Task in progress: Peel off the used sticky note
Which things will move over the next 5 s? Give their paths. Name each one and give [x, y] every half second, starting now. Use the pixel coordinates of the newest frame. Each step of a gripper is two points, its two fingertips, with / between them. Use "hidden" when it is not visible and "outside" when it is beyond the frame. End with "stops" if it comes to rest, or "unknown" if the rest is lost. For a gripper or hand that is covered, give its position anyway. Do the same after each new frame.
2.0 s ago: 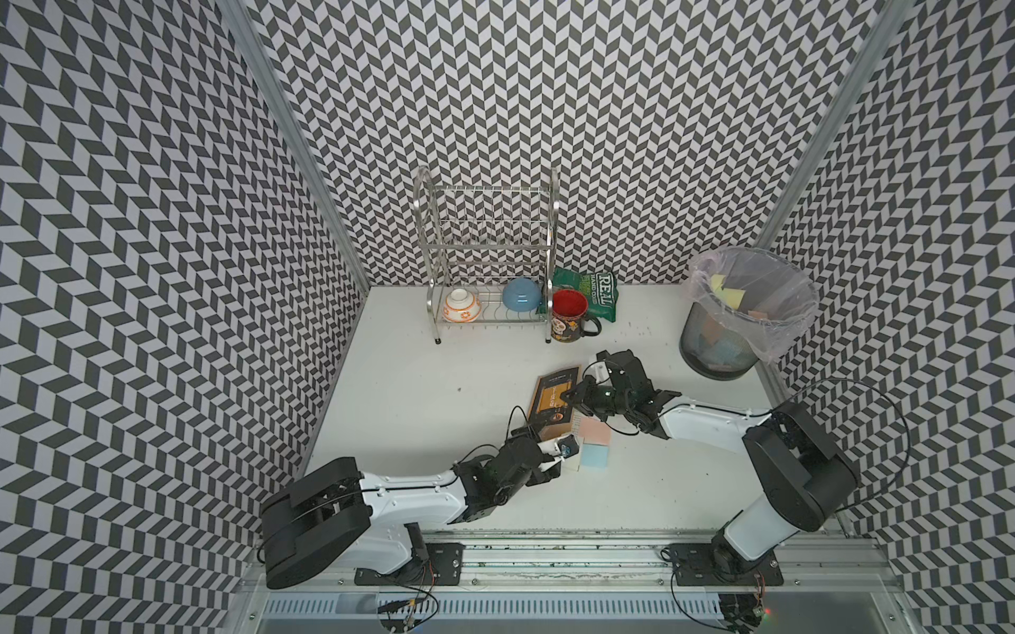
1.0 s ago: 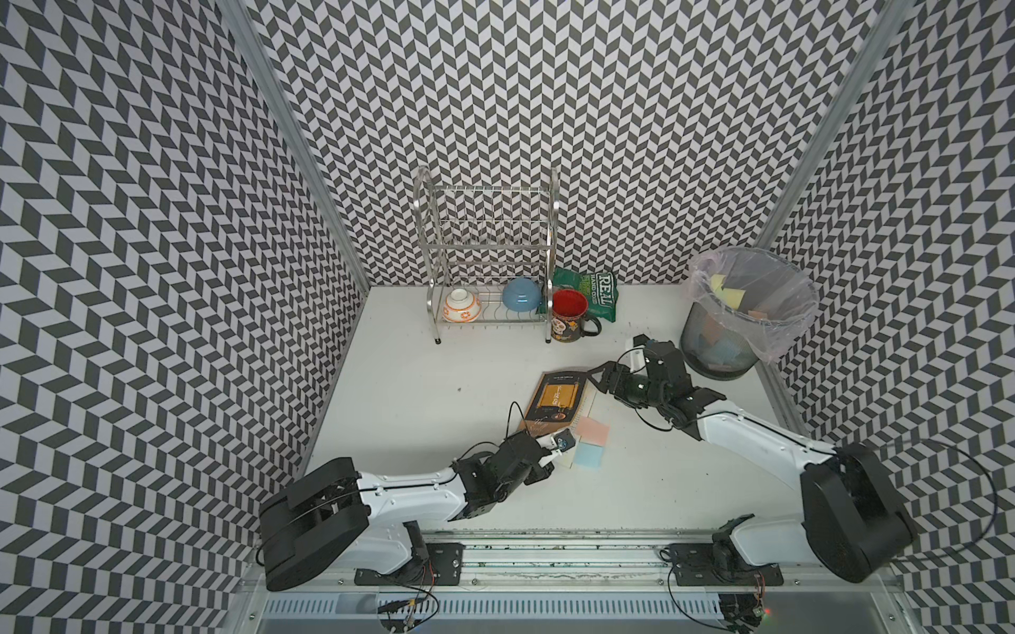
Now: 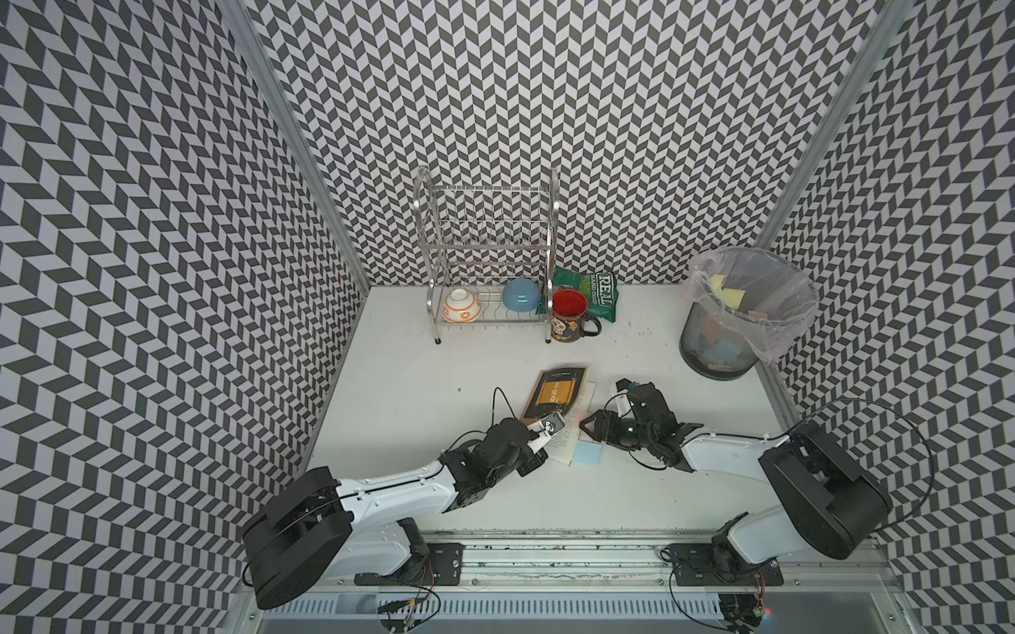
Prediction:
pink sticky note: [588, 425] [598, 418] [607, 412] [654, 342] hidden hidden hidden hidden hidden hidden hidden
robot's left gripper: [543, 428]/[543, 429] [543, 429]/[543, 429] [542, 429]/[543, 429] [541, 428]/[541, 429] [541, 428]/[542, 428] [541, 428]/[542, 428] [544, 426]/[548, 432] [537, 398]/[551, 419] [502, 397]/[517, 413] stops
robot's right gripper: [580, 426]/[596, 432] [592, 431]/[593, 432] [597, 421]/[598, 421] [638, 370]/[639, 371] [760, 272]/[762, 274] [747, 268]/[766, 283] [719, 277]/[739, 290] [594, 399]/[613, 405] [560, 450]/[581, 454] [555, 451]/[578, 457] [550, 445]/[571, 451]

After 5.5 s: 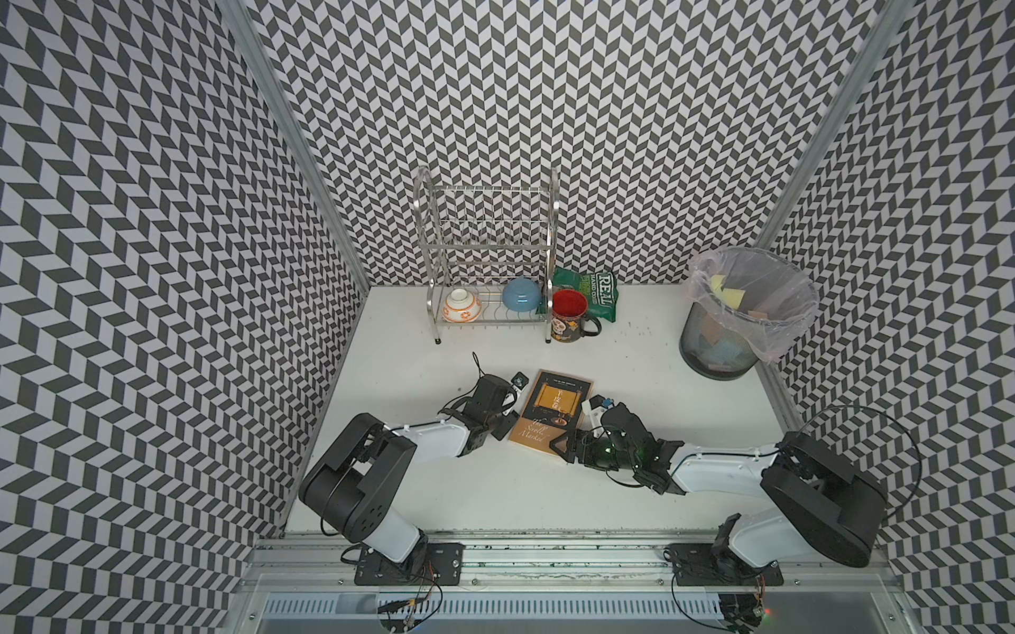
robot's right gripper: [550, 445]/[571, 451] [552, 448]/[573, 455] [550, 447]/[571, 453] [550, 445]/[569, 450] [549, 441]/[567, 446] [551, 439]/[569, 443] [553, 439]/[569, 444] [552, 441]/[567, 447] [552, 436]/[566, 444] [553, 421]/[564, 428] [557, 412]/[565, 416]

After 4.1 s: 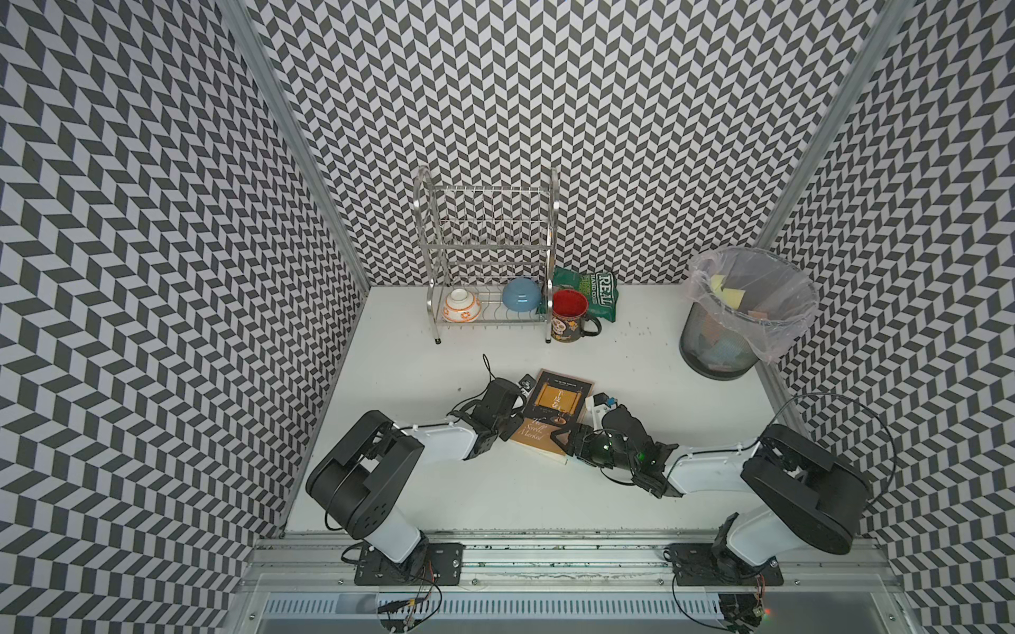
blue sticky note: [584, 453] [584, 453] [584, 453] [583, 452] [582, 452] [580, 453] [576, 452] [574, 452] [574, 452] [590, 430] [652, 372]
robot's left gripper: [501, 399]/[516, 413] [501, 399]/[516, 413] [500, 399]/[515, 415] [531, 415]/[547, 456] [536, 418]/[551, 455] [541, 426]/[544, 431] [539, 428]/[540, 429] [539, 427]/[540, 429] [539, 428]/[540, 429] [544, 425]/[545, 426] [543, 433]/[544, 435]
robot's right gripper: [552, 434]/[565, 442] [552, 420]/[563, 426] [558, 412]/[563, 415] [554, 406]/[556, 407] [551, 405]/[553, 407] [552, 404]/[553, 406] [580, 390]/[593, 398] [591, 452]/[605, 459] [575, 458]/[583, 462] [597, 438]/[598, 439] [634, 414]/[635, 415]

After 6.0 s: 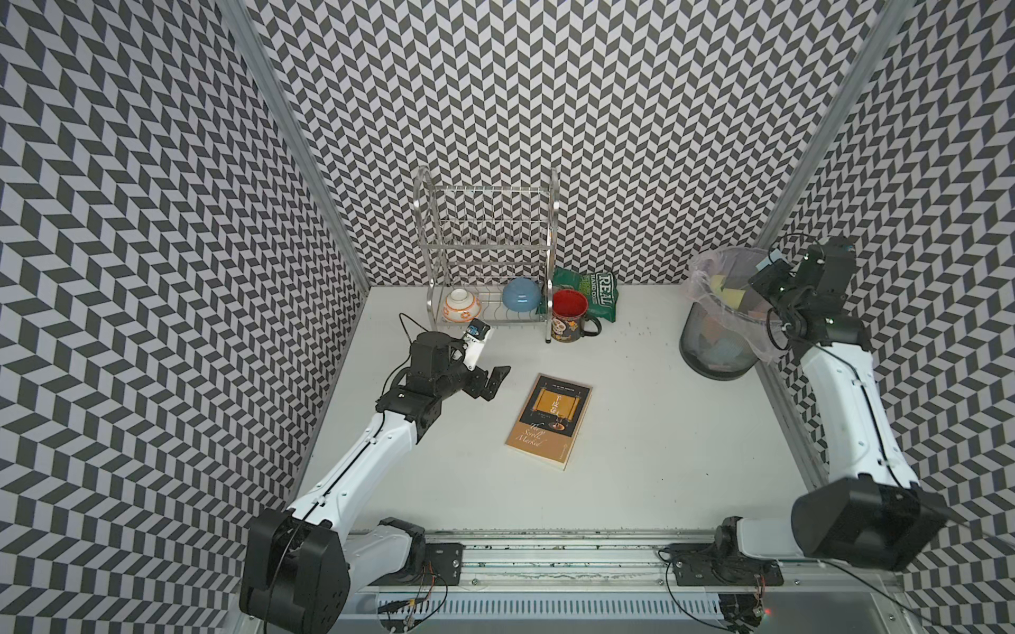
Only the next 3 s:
robot's left gripper: [474, 346]/[508, 368] [466, 351]/[500, 372] [452, 346]/[488, 363] [426, 353]/[465, 364] [411, 373]/[449, 379] [418, 368]/[455, 373] [417, 364]/[454, 369]
robot's right gripper: [767, 271]/[769, 272] [745, 261]/[771, 281] [695, 256]/[728, 269] [610, 372]/[646, 370] [626, 374]/[666, 372] [646, 369]/[690, 368] [676, 372]/[718, 377]

